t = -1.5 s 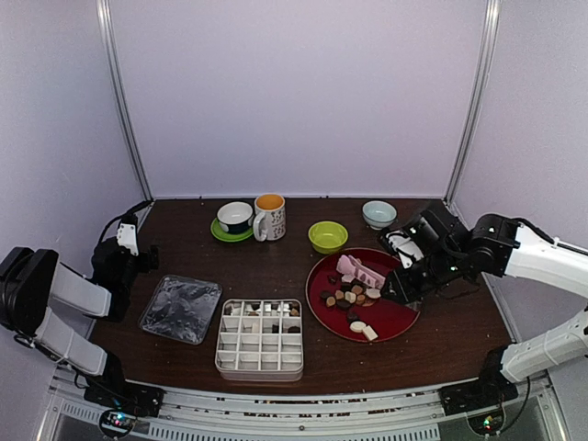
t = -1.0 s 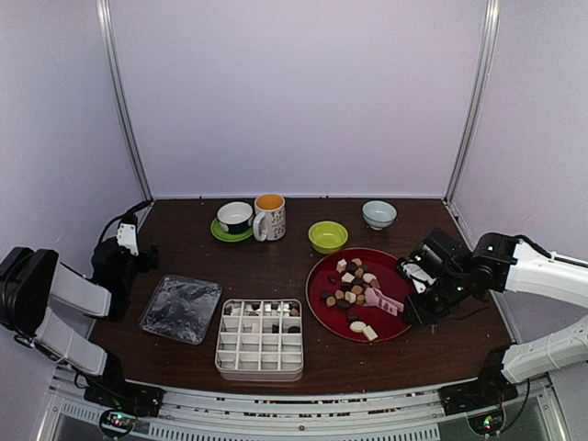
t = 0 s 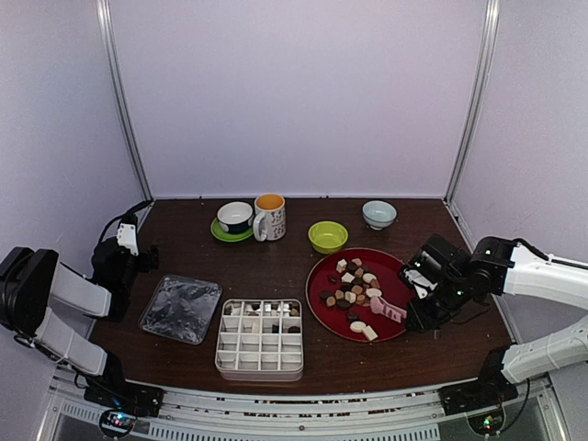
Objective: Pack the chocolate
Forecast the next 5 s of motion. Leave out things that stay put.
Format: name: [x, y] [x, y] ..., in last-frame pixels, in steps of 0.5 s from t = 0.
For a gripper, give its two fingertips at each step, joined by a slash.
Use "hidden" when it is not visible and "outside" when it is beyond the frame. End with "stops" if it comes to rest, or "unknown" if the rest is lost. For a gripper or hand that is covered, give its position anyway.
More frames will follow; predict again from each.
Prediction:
pink-tipped tongs: [402, 317] [405, 320] [408, 323] [406, 326] [395, 324] [386, 321] [380, 319] [376, 313] [374, 307] [373, 302] [373, 300]
robot's right gripper: [408, 327]/[415, 323] [411, 331]/[419, 327] [415, 335]/[423, 332] [414, 340]/[421, 335] [400, 333]/[408, 328] [392, 332]/[401, 326] [388, 330]/[397, 323] [386, 325]/[393, 320] [385, 314]/[391, 310] stops

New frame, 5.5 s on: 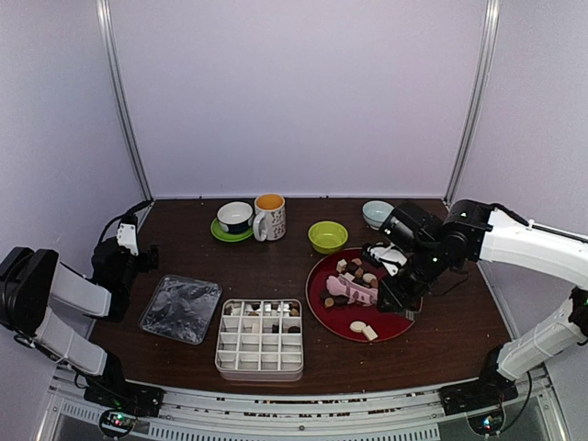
pink-tipped tongs: [367, 299] [347, 300] [340, 297] [329, 295] [311, 298] [296, 299] [288, 301] [285, 300] [276, 321] [274, 325] [271, 325]
robot's right gripper: [379, 309]/[385, 306] [358, 311]/[363, 308] [353, 312]/[358, 309] [339, 308]/[344, 305] [324, 311]/[328, 308] [306, 312]/[310, 309] [299, 314]/[303, 311] [296, 313]/[300, 309] [289, 334]/[293, 330] [287, 339]/[292, 332] [282, 339]/[289, 330]

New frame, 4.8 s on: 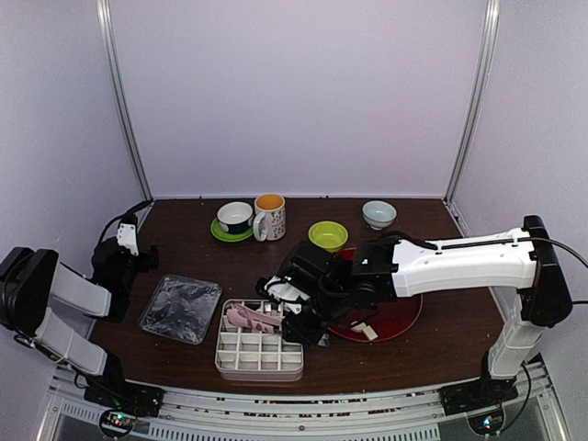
pink-tipped tongs: [273, 325] [269, 324] [290, 303] [307, 291] [331, 278] [360, 272] [379, 285] [391, 273] [397, 285] [401, 313] [402, 319]
robot's right gripper: [285, 340]/[291, 331] [280, 337]/[287, 328] [300, 312]/[307, 304] [317, 308]/[323, 302] [340, 288]/[347, 283] [374, 288]/[380, 285] [391, 302]/[397, 299] [397, 280]/[401, 278] [408, 297]/[413, 296] [408, 321]/[414, 319] [411, 325]/[420, 321]

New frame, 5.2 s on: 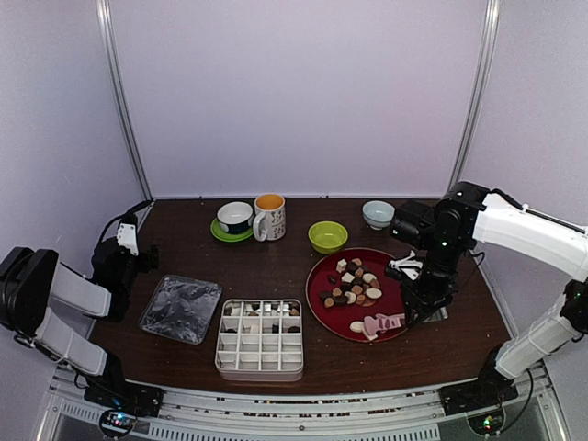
pink-tipped tongs: [401, 321] [395, 323] [388, 326] [378, 305] [356, 312] [342, 322] [329, 331] [327, 330] [339, 323] [365, 310] [390, 298]
rectangular white chocolate: [369, 333] [367, 333] [365, 333] [349, 311] [318, 320] [305, 331] [294, 342] [290, 345] stops
robot's left gripper: [122, 236]/[154, 239] [122, 236]/[154, 239] [122, 236]/[154, 239] [125, 234]/[157, 239] [112, 240]/[143, 239] [111, 241]/[143, 240] [111, 242]/[142, 240] [111, 242]/[142, 240] [111, 242]/[142, 240] [110, 241]/[142, 239] [110, 237]/[142, 235]
robot's right gripper: [410, 327]/[420, 322] [405, 330]/[415, 324] [399, 333]/[406, 329] [388, 313]/[394, 309] [369, 319]/[374, 316] [344, 327]/[350, 322] [339, 339]/[345, 332] [337, 340]/[345, 332] [336, 326]/[342, 320] [365, 291]/[372, 288] [398, 305]/[407, 301]

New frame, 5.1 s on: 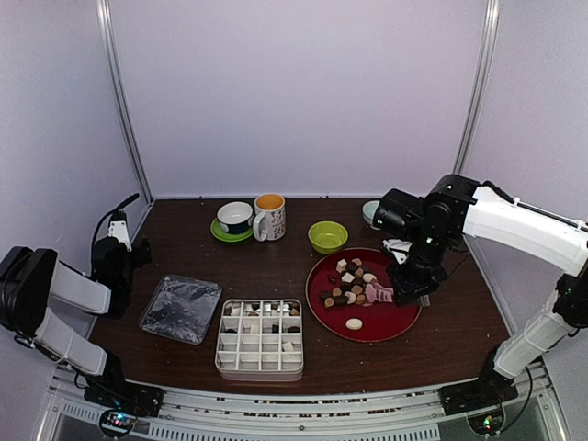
pink-tipped tongs: [394, 296] [401, 289] [401, 290] [394, 297] [393, 293] [391, 287] [374, 276] [326, 300] [303, 322] [306, 341] [317, 364]
oval white chocolate: hidden [373, 293] [373, 293] [373, 293] hidden hidden hidden hidden hidden [270, 348] [270, 348]
robot's right gripper: [399, 303]/[409, 299] [406, 296]/[418, 292] [406, 297]/[418, 294] [400, 302]/[412, 299] [396, 300]/[407, 296] [402, 296]/[409, 293] [381, 275]/[386, 273] [328, 306]/[333, 302] [314, 332]/[320, 327] [310, 339]/[321, 328] [316, 339]/[329, 327]

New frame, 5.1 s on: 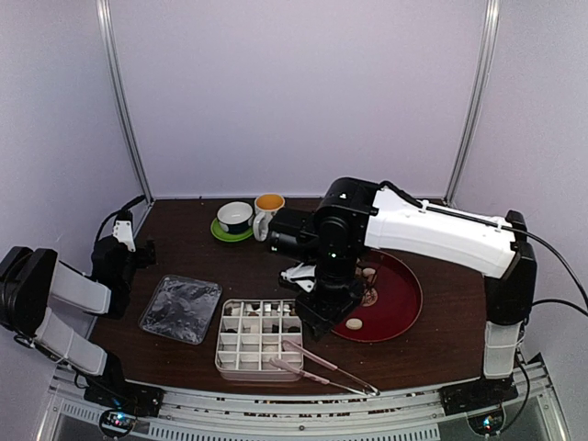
pink-tipped tongs: [320, 368] [320, 368] [320, 368] [321, 368] [325, 367] [325, 363] [333, 338] [373, 292] [385, 297] stops
robot's right gripper: [316, 338]/[333, 323] [314, 315]/[339, 289] [321, 334]/[348, 307] [323, 363]/[349, 334] [339, 371]/[362, 344] [340, 366]/[348, 353] [343, 346]/[344, 345] [383, 290]/[384, 289] [399, 298]/[400, 297] [389, 302]/[400, 298] [386, 290]/[407, 284]

